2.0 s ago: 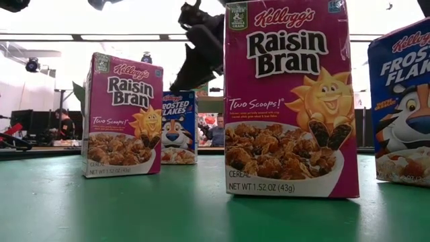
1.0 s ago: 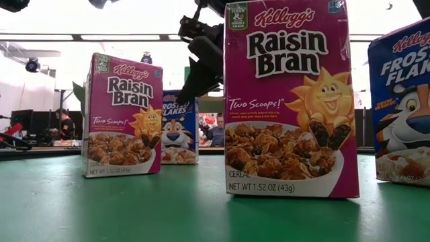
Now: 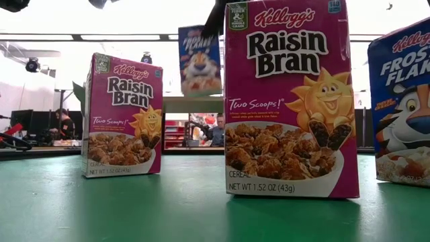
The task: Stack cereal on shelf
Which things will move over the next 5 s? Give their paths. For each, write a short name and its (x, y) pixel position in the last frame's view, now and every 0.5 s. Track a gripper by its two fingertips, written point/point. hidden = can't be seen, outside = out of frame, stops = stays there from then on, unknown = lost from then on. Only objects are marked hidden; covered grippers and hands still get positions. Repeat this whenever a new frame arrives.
blue Frosted Flakes box: (200, 61) (227, 52) (235, 69) (234, 73) (234, 76) stops
robot's right gripper: (203, 36)/(205, 41) (230, 34)/(231, 37) (237, 53)/(237, 56) (235, 57)/(236, 59) (237, 62)/(238, 63) (236, 64)/(237, 65) (230, 27)/(231, 32) (234, 63)/(234, 63) (234, 84)/(234, 84) stops

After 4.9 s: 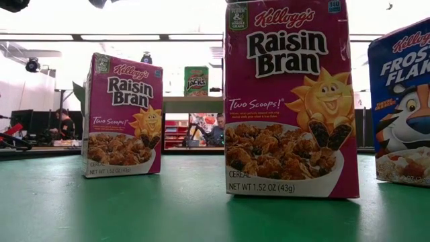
robot's left gripper: outside outside outside outside outside outside outside outside outside outside (138, 0)/outside
robot's right gripper: (235, 85)/(235, 85) (224, 65)/(224, 65) (226, 69)/(226, 69) (229, 78)/(229, 78) (231, 87)/(231, 87) (232, 88)/(232, 88) (232, 88)/(232, 88) (229, 65)/(229, 65) (235, 48)/(235, 48) (239, 41)/(239, 41) (240, 38)/(240, 38)

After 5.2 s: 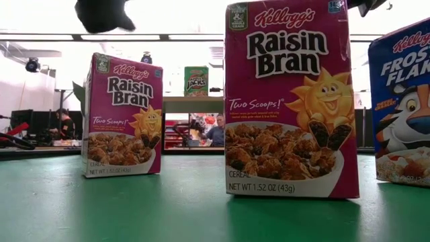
purple Raisin Bran box: (123, 115) (123, 116) (121, 116) (141, 90) (196, 50) hidden hidden hidden hidden hidden hidden
robot's left gripper: (129, 29)/(121, 6) (125, 67)/(117, 51) (116, 85)/(111, 76) (122, 75)/(116, 69) (185, 10)/outside (226, 14)/(231, 8) (241, 23)/(248, 18) (242, 22)/(248, 16) (254, 36)/(261, 31) (256, 41)/(263, 37) (257, 49)/(265, 45)
robot's right gripper: (240, 37)/(240, 37) (245, 24)/(245, 24) (246, 25)/(246, 25) (249, 16)/(249, 16) outside outside outside stops

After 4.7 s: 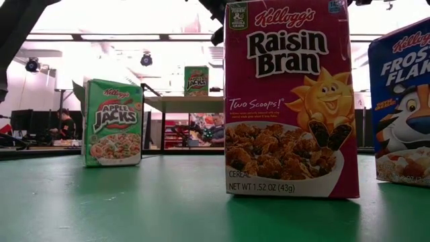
robot's left gripper: (257, 48)/(265, 44) (257, 51)/(267, 46) (257, 50)/(268, 46) (252, 22)/(261, 17) outside (188, 1)/outside (184, 9)/outside stops
robot's right gripper: outside outside outside outside outside (261, 11)/(261, 11) (260, 41)/(257, 47) (262, 55)/(257, 59) (263, 55)/(259, 58) (274, 62)/(273, 63) (269, 70)/(269, 72)

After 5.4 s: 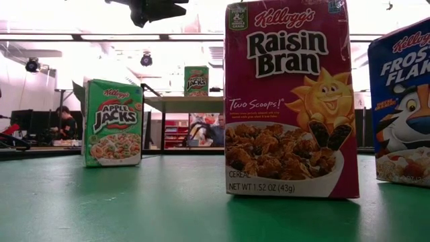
robot's left gripper: (184, 11)/(186, 0) (184, 11)/(186, 0) (184, 11)/(186, 0) (184, 11)/(186, 0) (184, 11)/(186, 0) (184, 11)/(186, 0) (184, 11)/(186, 0) (184, 11)/(186, 0) (184, 10)/outside outside (145, 36)/(142, 20)
robot's right gripper: (267, 75)/(266, 75) (267, 74)/(266, 75) (267, 74)/(266, 75) (267, 74)/(266, 75) (265, 73)/(265, 75) (263, 62)/(264, 64) (267, 60)/(267, 61) (274, 70)/(274, 70) (272, 67)/(272, 67) (261, 39)/(261, 39) (273, 29)/(272, 29)

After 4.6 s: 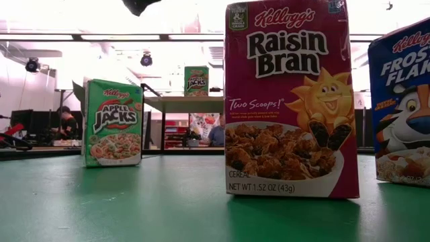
green Apple Jacks box: (113, 123) (113, 123) (113, 123) (114, 120) (116, 114) (124, 94) (155, 34) (189, 44) (197, 72) (197, 77) (197, 77)
robot's left gripper: outside (136, 48)/(134, 35) (119, 77)/(118, 67) (116, 98)/(115, 90) (116, 97)/(116, 92) (129, 68)/(128, 61) (158, 5)/(152, 1) (189, 27)/(187, 26) (199, 57)/(198, 57) (198, 62)/(197, 61) (198, 62)/(197, 62)
robot's right gripper: (260, 34)/(260, 34) (275, 27)/(275, 27) (274, 38)/(274, 38) (274, 40)/(274, 40) (274, 41)/(274, 41) (274, 41)/(274, 41) (274, 40)/(274, 40) (274, 41)/(274, 41) (274, 41)/(274, 41) (276, 45)/(276, 45) (277, 48)/(277, 48)

